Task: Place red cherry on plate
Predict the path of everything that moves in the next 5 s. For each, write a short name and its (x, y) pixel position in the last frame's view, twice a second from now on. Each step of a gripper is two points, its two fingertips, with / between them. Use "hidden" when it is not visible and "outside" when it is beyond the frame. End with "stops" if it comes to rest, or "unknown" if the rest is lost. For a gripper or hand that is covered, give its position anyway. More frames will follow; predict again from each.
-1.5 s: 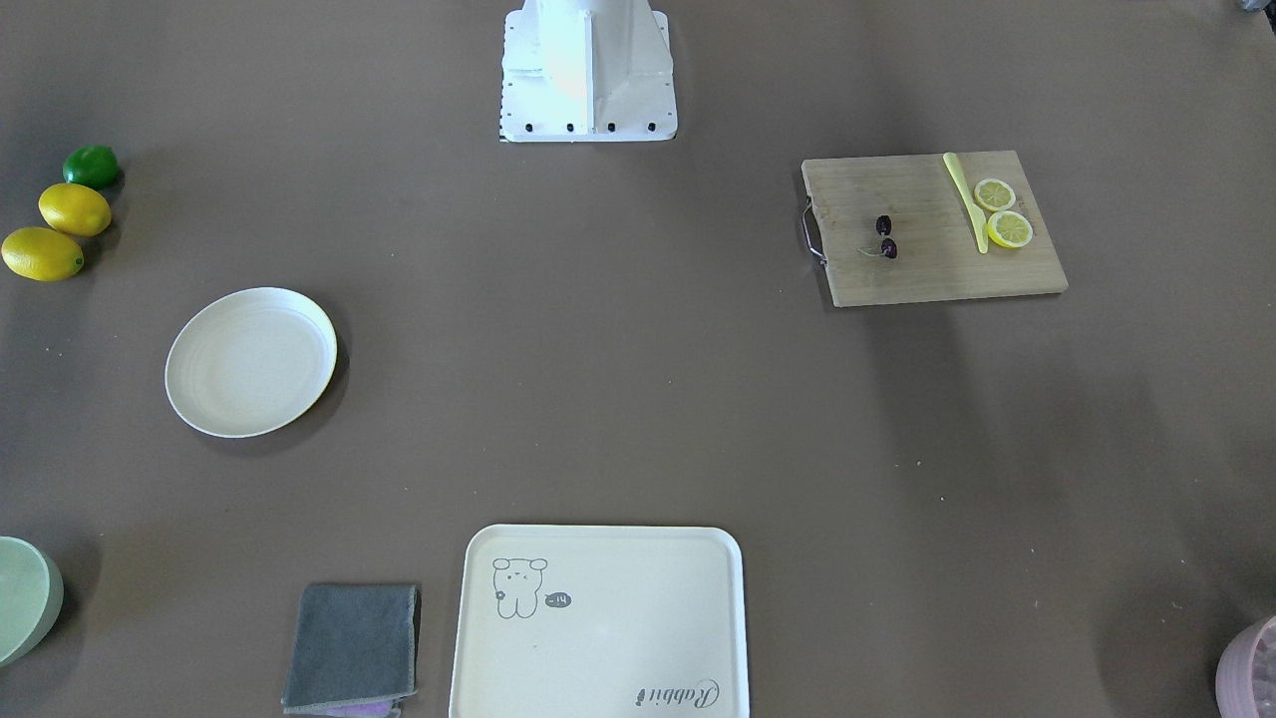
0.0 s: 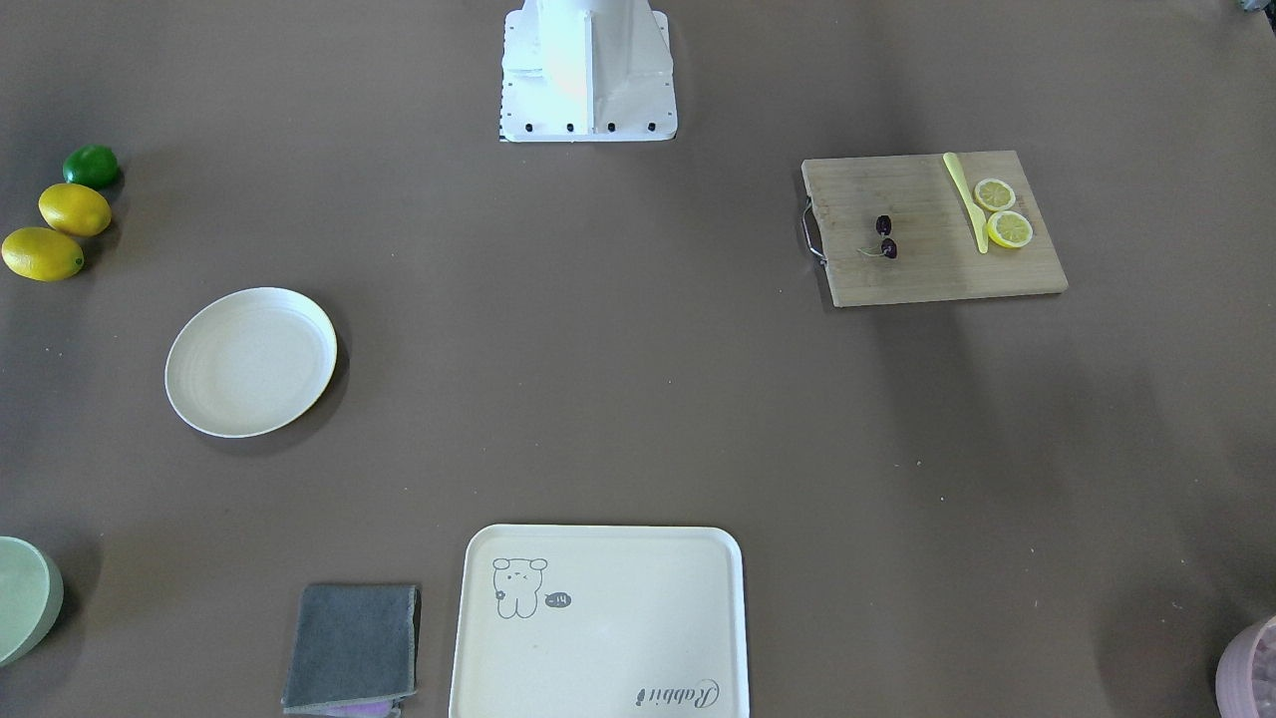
round cream plate: (251, 361) (251, 361) (251, 361) (251, 361) (251, 361) (251, 361) (255, 358) (316, 342) (417, 315) (505, 281) (592, 248)
robot's left gripper: outside outside outside outside outside outside outside outside (1244, 213)/(1180, 210) (1078, 237)/(1017, 241) (957, 256)/(901, 261)
robot's right gripper: outside outside outside (53, 347)/outside (152, 367)/(94, 381) (190, 366)/(137, 379) (189, 368)/(174, 372) (212, 359)/(208, 360) (380, 309)/(377, 309) (488, 269)/(485, 269) (524, 249)/(521, 250)

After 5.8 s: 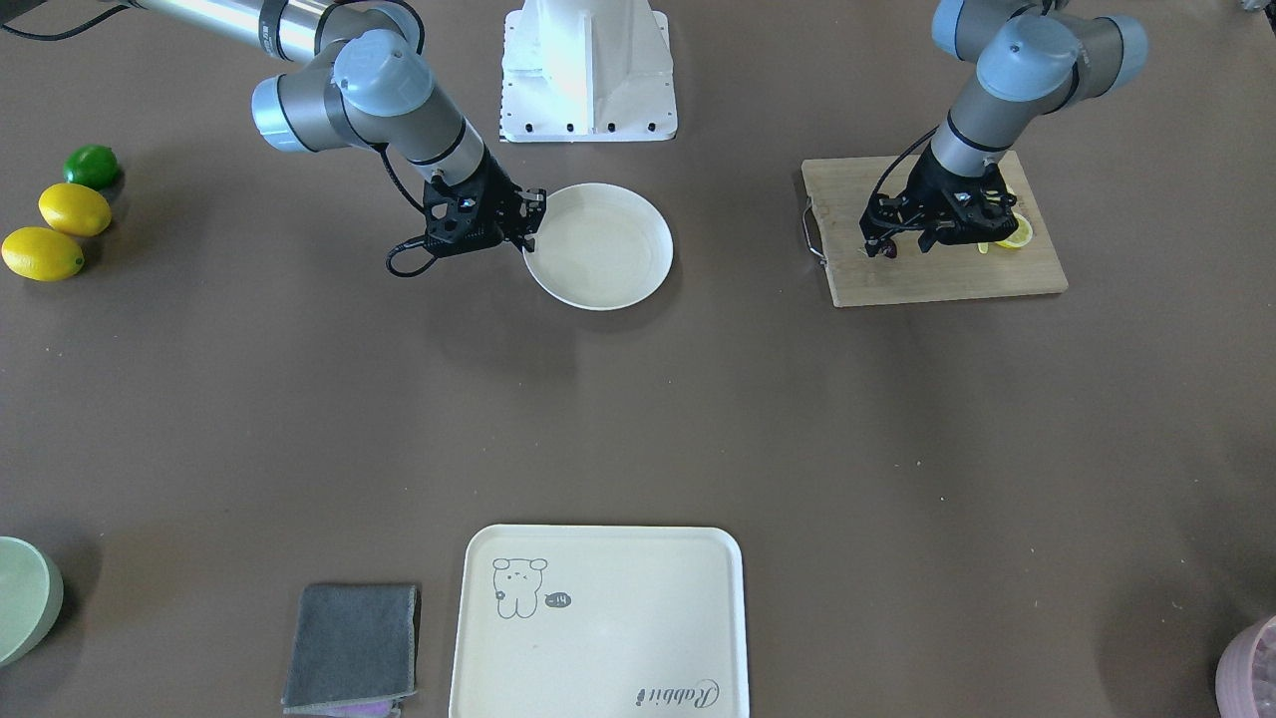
pair of dark red cherries: (885, 237) (885, 237) (877, 236) (798, 225) (716, 216) (631, 222) (620, 244) (609, 266) stops
robot's left gripper: (921, 250)/(871, 254) (909, 248)/(869, 252) (890, 248)/(880, 249) (844, 230)/(834, 230) (709, 223)/(702, 224) (631, 231)/(624, 232) (612, 245)/(603, 246) (664, 248)/(606, 252) (859, 271)/(788, 270) (1162, 290)/(1079, 276) outside/(1272, 249)
robot's right gripper: (529, 248)/(526, 249) (533, 253)/(521, 255) (547, 255)/(497, 262) (498, 278)/(436, 284) (369, 314)/(303, 321) (286, 323)/(216, 332) (243, 326)/(171, 336) (212, 324)/(139, 334) (119, 318)/(41, 333) (9, 300)/outside outside

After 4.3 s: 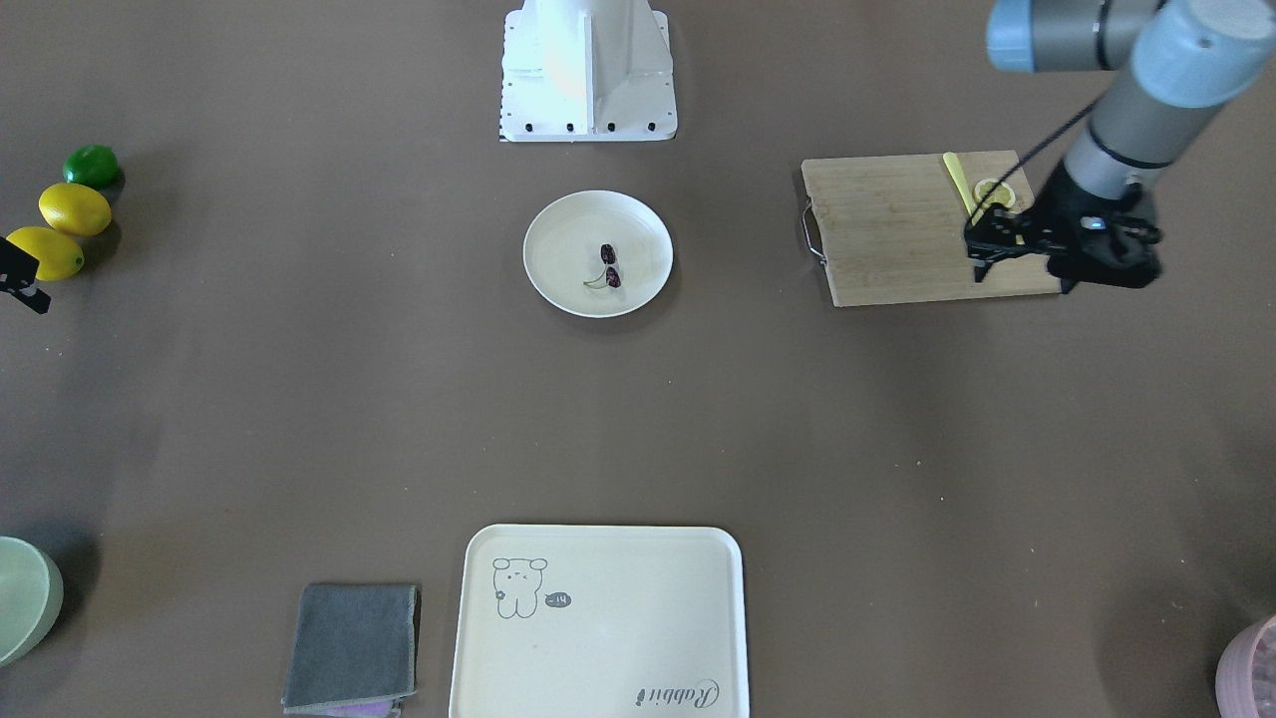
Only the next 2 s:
robot's left gripper: (1059, 289)/(980, 278) outside/(1237, 261) outside outside outside
robot's right gripper: (43, 307)/outside outside outside outside outside

